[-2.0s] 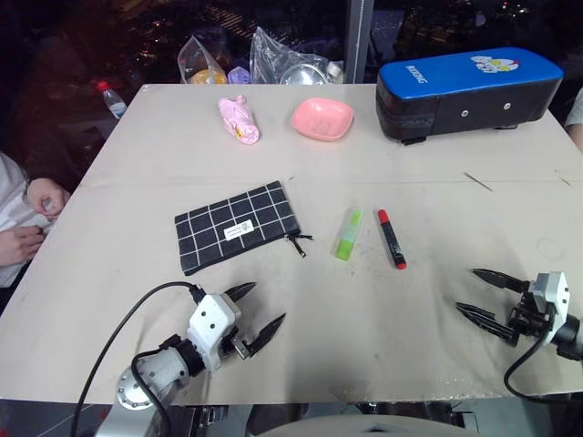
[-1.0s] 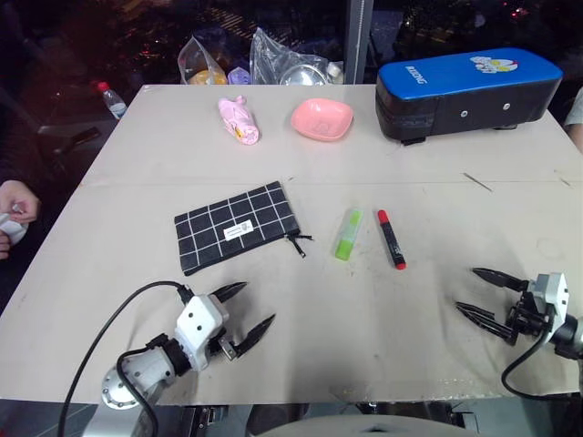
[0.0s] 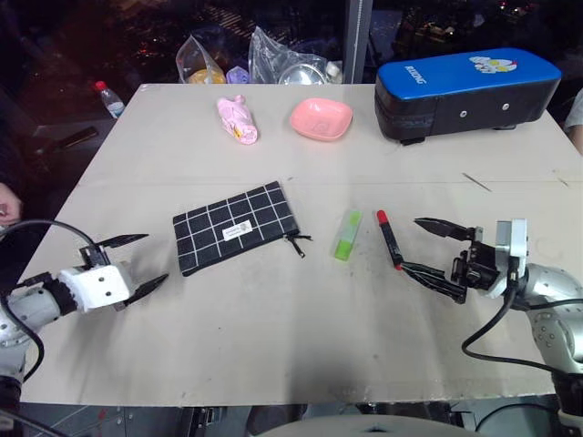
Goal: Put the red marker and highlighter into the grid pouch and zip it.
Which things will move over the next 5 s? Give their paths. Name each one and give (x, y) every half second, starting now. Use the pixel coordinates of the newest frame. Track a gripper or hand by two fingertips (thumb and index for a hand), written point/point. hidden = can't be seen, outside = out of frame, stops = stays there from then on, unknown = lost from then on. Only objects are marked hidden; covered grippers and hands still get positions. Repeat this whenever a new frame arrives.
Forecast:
black grid pouch: (237, 228) (250, 224) (262, 211) (275, 199) (282, 189) (284, 183) (307, 182) (320, 190) (328, 199) stops
left gripper: (149, 235)/(169, 273) (201, 218)/(210, 259) (226, 211)/(230, 243) (251, 203)/(250, 227) (266, 199)/(265, 209) (265, 194)/(267, 201) (279, 197)/(282, 202) (290, 207)/(292, 211) (298, 215)/(300, 218) stops
right gripper: (414, 220)/(400, 264) (415, 218)/(401, 262) (417, 217)/(400, 261) (418, 216)/(400, 260) (419, 216)/(400, 259) (419, 210)/(397, 249) (417, 179)/(387, 211) (404, 168)/(371, 190) (390, 174)/(364, 188) (387, 181)/(368, 190) (384, 184)/(369, 192)
human hand on the left: outside (17, 223)/(22, 229) (11, 230)/(16, 236) (5, 237)/(10, 243) (3, 241)/(8, 246) (6, 239)/(11, 245) (5, 241)/(10, 247) (2, 244)/(6, 250) (2, 246)/(5, 251) (2, 246)/(5, 251) outside
human hand on the right: (0, 215)/(3, 220) (13, 202)/(19, 209) (8, 206)/(14, 213) (4, 211)/(9, 216) (1, 213)/(6, 218) (3, 212)/(9, 218) (2, 213)/(6, 218) (1, 214)/(4, 220) stops

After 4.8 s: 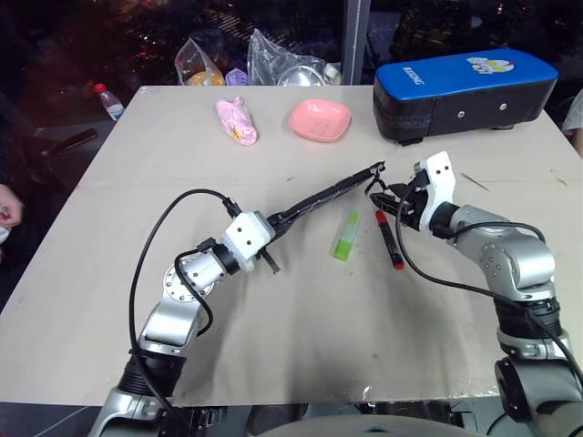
black grid pouch: (327, 197) (327, 197) (328, 198) (327, 201) (325, 202) (320, 197) (322, 200) (329, 202) (331, 202) (330, 208) (323, 217)
left gripper: (296, 212)/(298, 216) (297, 214)/(299, 218) (298, 217)/(300, 220) (300, 223)/(302, 227) (298, 219)/(300, 222) (298, 206)/(300, 210) (303, 209)/(306, 213) (309, 221)/(311, 224) (313, 226)/(315, 230) (314, 229)/(316, 233) (305, 228)/(307, 232)
right gripper: (387, 186)/(369, 195) (380, 183)/(370, 189) (373, 179)/(371, 183) (365, 190)/(362, 194) (354, 199)/(352, 203) (337, 202)/(335, 207) (328, 205)/(327, 210) (329, 206)/(328, 211) (317, 212)/(316, 217) (310, 221)/(309, 225) (303, 233)/(302, 237)

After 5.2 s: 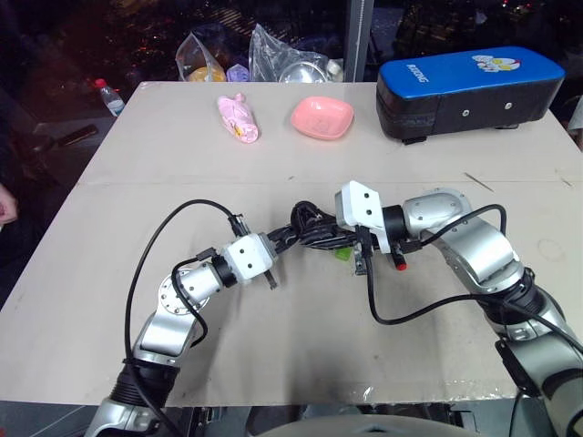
black grid pouch: (319, 220) (322, 206) (324, 205) (326, 205) (326, 207) (328, 202) (325, 196) (321, 196) (324, 197) (327, 198) (332, 202)
red-capped black marker: (392, 239) (392, 239) (392, 239) (392, 239) (392, 239) (392, 239) (392, 239) (392, 239) (391, 240) (424, 213) (371, 195)
left gripper: (300, 228)/(302, 231) (291, 221)/(292, 225) (291, 219)/(292, 223) (294, 218)/(295, 222) (296, 218)/(298, 222) (301, 220)/(303, 224) (293, 214)/(295, 217) (284, 210)/(286, 214) (288, 210)/(290, 214) (291, 211)/(293, 215) (301, 212)/(302, 216)
right gripper: (300, 238)/(299, 242) (328, 209)/(326, 231) (387, 179)/(381, 195) (361, 195)/(360, 199) (340, 199)/(338, 207) (336, 186)/(331, 216) (337, 168)/(325, 213) (392, 200)/(368, 235) (397, 252)/(391, 259) (443, 216)/(437, 229) (369, 188)/(369, 198)

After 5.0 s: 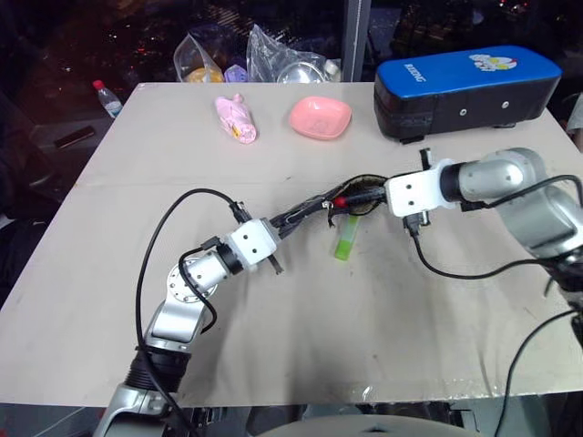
black grid pouch: (332, 202) (333, 193) (330, 191) (319, 180) (314, 175) (316, 177) (315, 182) (311, 187) (311, 188) (326, 194) (342, 192)
green highlighter: (349, 234) (349, 234) (349, 234) (349, 234) (348, 234) (345, 234) (340, 232) (340, 232) (349, 233) (415, 178) (380, 181)
left gripper: (301, 212)/(302, 216) (299, 211)/(301, 215) (294, 207)/(295, 210) (283, 198)/(285, 201) (279, 194)/(281, 197) (280, 195)/(282, 199) (279, 201)/(281, 205) (277, 206)/(278, 210) (276, 208)/(278, 212) (291, 209)/(293, 213) (304, 206)/(306, 210)
right gripper: (369, 188)/(369, 198) (353, 166)/(350, 195) (368, 162)/(356, 204) (360, 214)/(337, 230) (354, 235)/(333, 241) (349, 236)/(336, 243) (347, 236)/(337, 244) (349, 238)/(338, 248) (361, 239)/(352, 249) (431, 172)/(427, 191) (395, 166)/(395, 188)
human hand on the right: outside outside (2, 206)/(8, 214) (1, 204)/(7, 211) (1, 209)/(7, 216) (2, 216)/(8, 222) (1, 213)/(6, 221) (0, 213)/(4, 221) (0, 211)/(4, 220) (0, 221)/(2, 228) (0, 219)/(3, 227)

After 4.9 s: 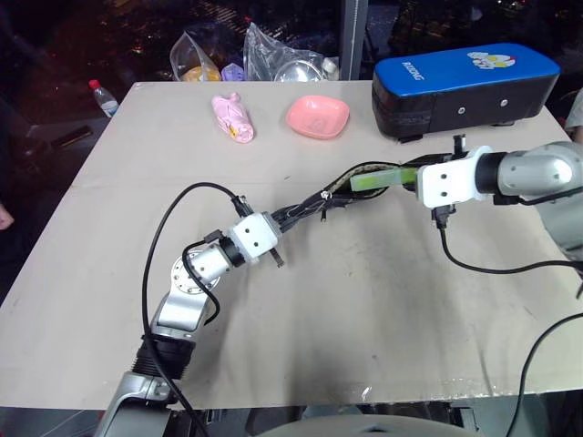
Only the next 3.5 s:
black grid pouch: (340, 192) (349, 192) (354, 190) (359, 195) (363, 195) (362, 194) stops
green highlighter: (385, 178) (360, 193) (353, 197) (359, 199) (362, 198) (361, 196) (361, 195) hidden
left gripper: (302, 206)/(303, 209) (315, 207)/(317, 211) (321, 207)/(323, 210) stops
right gripper: (401, 166)/(403, 185) (372, 165)/(365, 201) (369, 164)/(355, 213) (374, 202)/(351, 231) (344, 207)/(329, 221) (335, 203)/(329, 211) (364, 193)/(362, 198) (425, 171)/(424, 176)
human hand on the right: (0, 220)/(3, 228) (0, 216)/(3, 224) (0, 213)/(4, 223) (1, 210)/(4, 224) (1, 208)/(5, 225) (0, 220)/(3, 231) (0, 226)/(2, 233) (0, 226)/(2, 232)

